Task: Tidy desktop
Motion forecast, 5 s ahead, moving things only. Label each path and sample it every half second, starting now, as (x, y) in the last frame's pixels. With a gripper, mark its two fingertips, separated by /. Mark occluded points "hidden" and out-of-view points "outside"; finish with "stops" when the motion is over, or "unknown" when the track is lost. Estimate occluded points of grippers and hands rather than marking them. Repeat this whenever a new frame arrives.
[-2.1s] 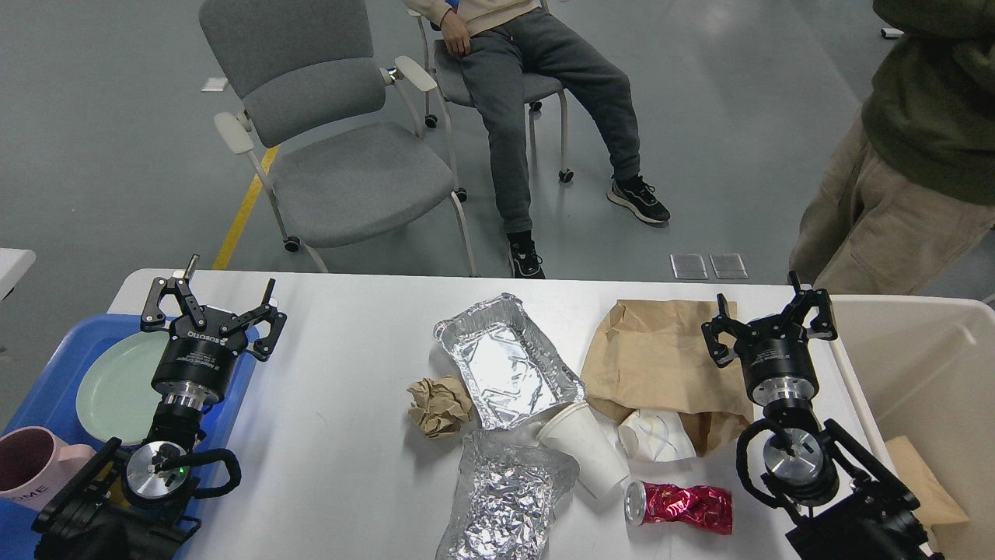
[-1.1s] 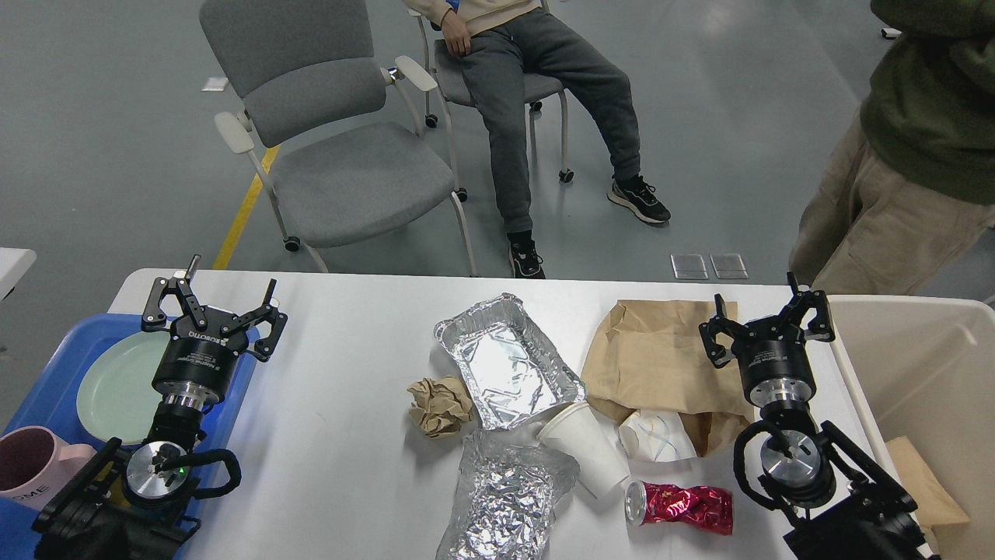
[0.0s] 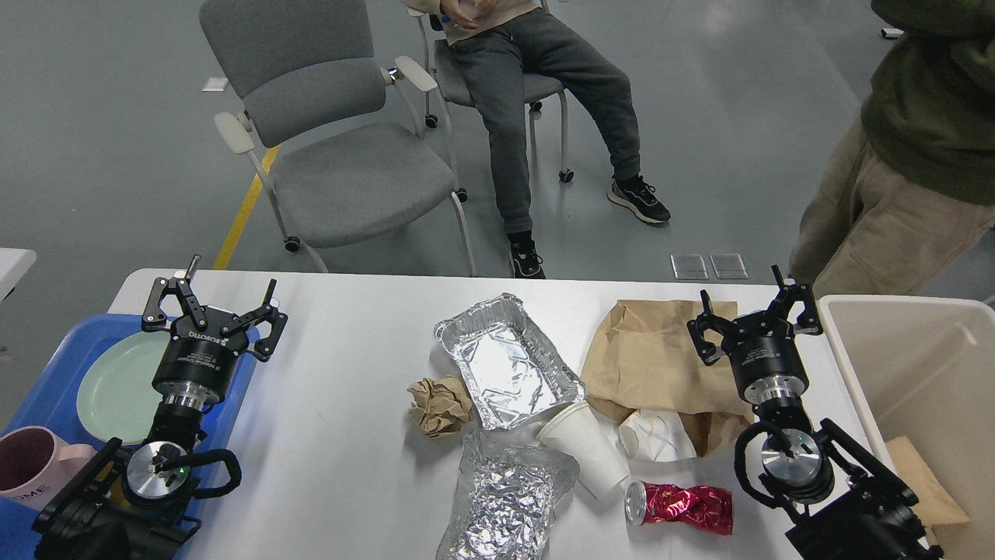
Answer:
robot's right gripper: (772, 260)/(707, 283) (767, 254)/(702, 278) (761, 261)/(701, 290) (786, 241)/(723, 271) (802, 228)/(737, 259) (774, 220)/(726, 268) (709, 170)/(723, 228) (665, 250)/(737, 269) (731, 326)/(824, 323) (761, 294)/(842, 303) (708, 323)/(762, 339)

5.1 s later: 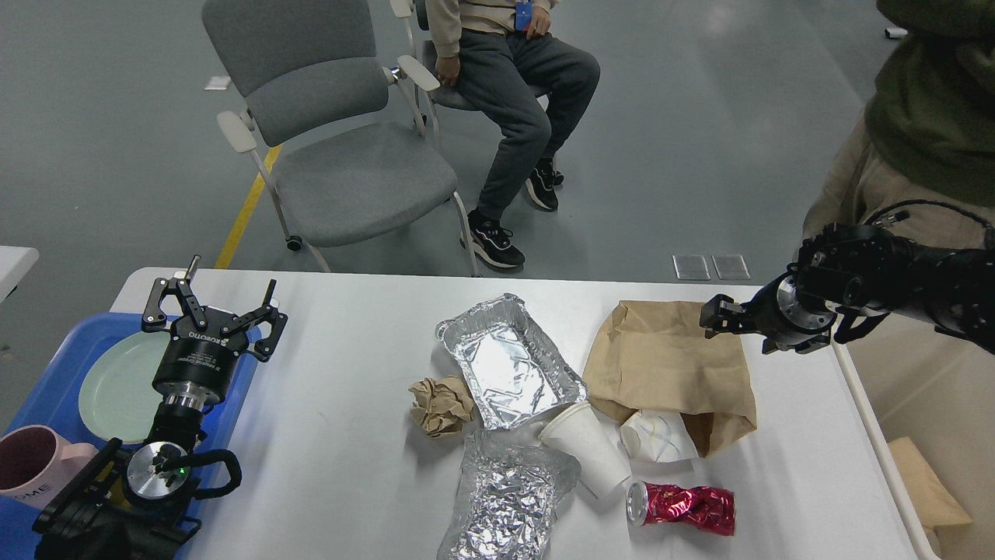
brown paper bag: (669, 370) (669, 371) (672, 379) (672, 385) (688, 369) (719, 341) (744, 320) (833, 317) (942, 340) (973, 412) (955, 457)
crushed white paper cup: (656, 436) (657, 436) (661, 443) (664, 449) (664, 438) (659, 443) (653, 460) stops
robot's right gripper: (705, 331)/(759, 345) (692, 353)/(744, 367) (692, 382)/(718, 390) (702, 401)/(702, 401) (702, 387)/(702, 387) (749, 336)/(749, 336) (776, 314)/(776, 314) (810, 317)/(810, 317) outside outside (993, 466)/(993, 466)

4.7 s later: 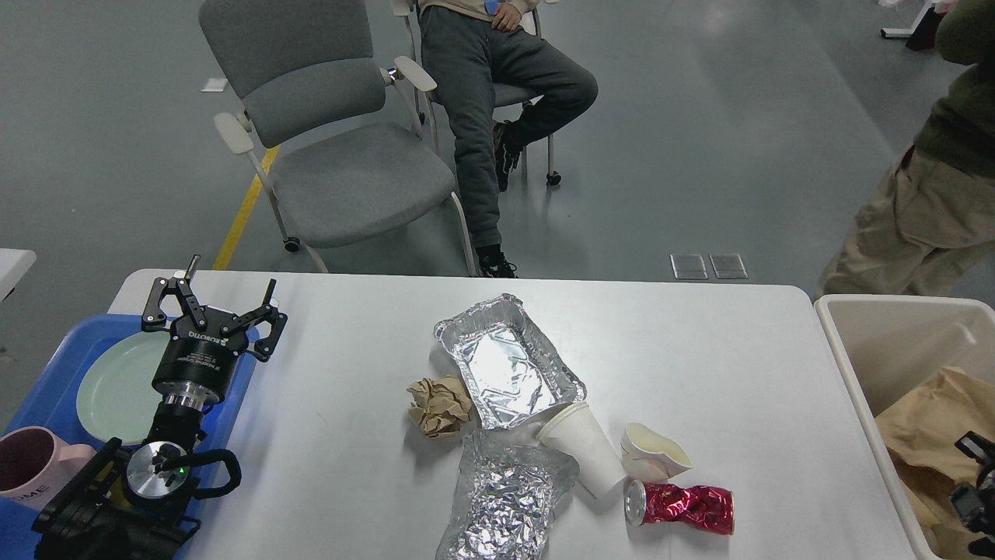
brown paper bag: (956, 451) (955, 462) (952, 493) (950, 498) (947, 498) (945, 498) (945, 498) (945, 498) hidden hidden hidden
robot's right gripper: outside (983, 467)/(989, 471) (962, 451)/outside (962, 380)/outside (800, 259)/(877, 275) (666, 317)/(751, 311) (624, 333)/(710, 325) (603, 276)/(674, 276) (552, 346)/(605, 329) (543, 362)/(594, 348) (538, 365)/(582, 358)

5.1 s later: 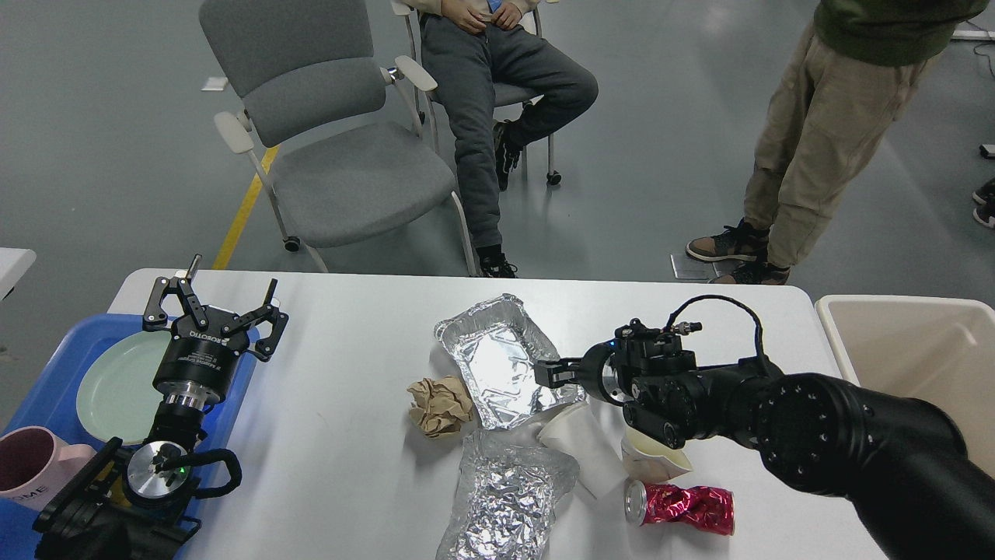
aluminium foil tray: (507, 364) (507, 364) (525, 339) (559, 285) (627, 241) (761, 269) (959, 306) (966, 403) (948, 430) (933, 462) (926, 459)
robot's right gripper: (542, 365)/(578, 359) (546, 376)/(576, 371) (562, 379)/(562, 379) (564, 349)/(564, 349) (655, 274)/(655, 274) (788, 304)/(788, 304) outside outside (964, 489)/(964, 489) (934, 466)/outside (936, 426)/outside

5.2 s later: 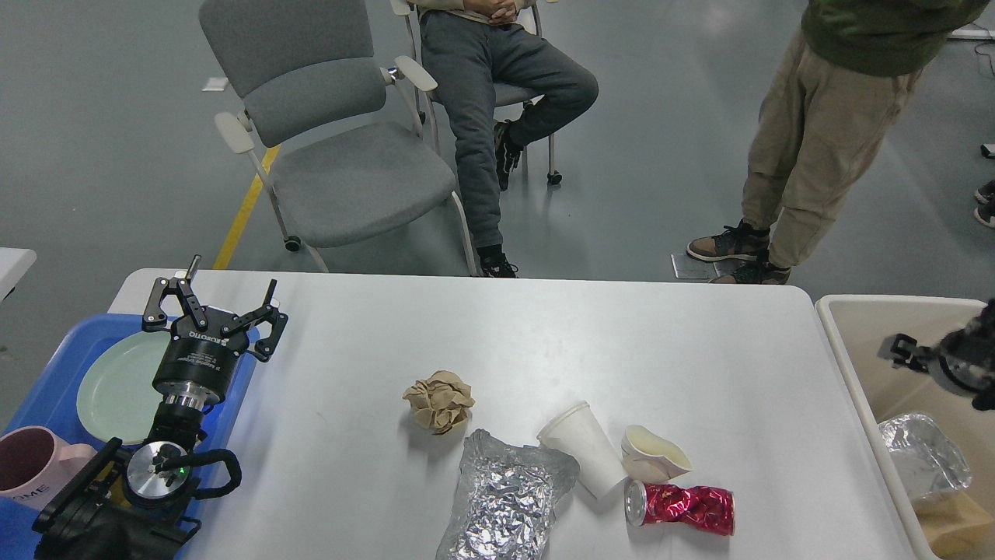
crumpled foil sheet: (505, 502) (505, 502) (505, 502) (505, 502) (505, 502) (505, 502) (505, 504) (502, 509) (511, 483) (587, 408) (724, 348)
robot's right gripper: (913, 382)/(984, 417) (791, 304)/(875, 310) (670, 362)/(757, 365) (667, 364)/(751, 371) (553, 472)/(623, 484) (532, 505)/(588, 528) (525, 536)/(555, 549) (537, 554)/(537, 554) (515, 552)/(515, 552) (642, 400)/(642, 400) (754, 363)/(754, 363)

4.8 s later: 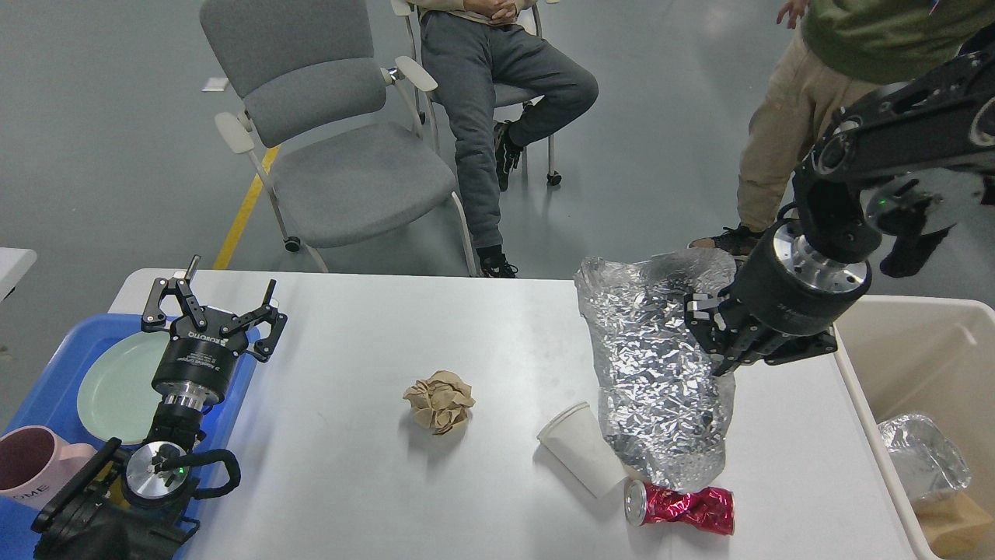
crumpled foil sheet: (659, 366) (849, 313) (964, 371) (952, 442) (943, 477) (936, 494) stops
robot's right gripper: (720, 371)/(720, 371) (881, 335)/(881, 335) outside outside (954, 470)/outside (969, 441)/outside (874, 384)/(949, 416) (756, 387)/(840, 403) (653, 382)/(721, 384) (635, 433)/(688, 412) (632, 472)/(680, 450)

